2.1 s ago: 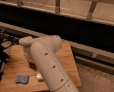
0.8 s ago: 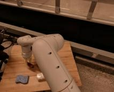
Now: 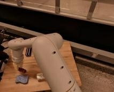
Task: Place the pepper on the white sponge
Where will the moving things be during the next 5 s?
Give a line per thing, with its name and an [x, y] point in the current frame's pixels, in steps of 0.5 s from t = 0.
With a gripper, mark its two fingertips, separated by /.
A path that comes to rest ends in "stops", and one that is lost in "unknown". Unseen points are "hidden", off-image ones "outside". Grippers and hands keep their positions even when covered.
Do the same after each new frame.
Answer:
robot's right gripper: [17, 71]/[20, 69] [13, 74]/[23, 67] [12, 76]/[25, 66] [15, 74]/[21, 68] [15, 71]/[20, 66] [15, 74]/[26, 65] [18, 75]/[29, 67] [22, 77]/[32, 69] [25, 75]/[31, 71] [28, 74]/[28, 73] [25, 72]/[26, 71]

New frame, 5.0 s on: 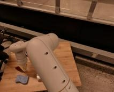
dark red pepper: [20, 69] [9, 64] [14, 67] [18, 70] [19, 72] [20, 74] [21, 76] [21, 77] [21, 77] stops
robot's right gripper: [25, 72]/[26, 71] [17, 68]/[17, 67] [15, 69]/[16, 69] [23, 74]/[25, 71] [25, 75]/[26, 73] [25, 77]/[26, 76] [26, 78]/[26, 77] [26, 79]/[27, 78] [26, 79]/[27, 78] [27, 79]/[28, 79] [27, 81]/[30, 78]

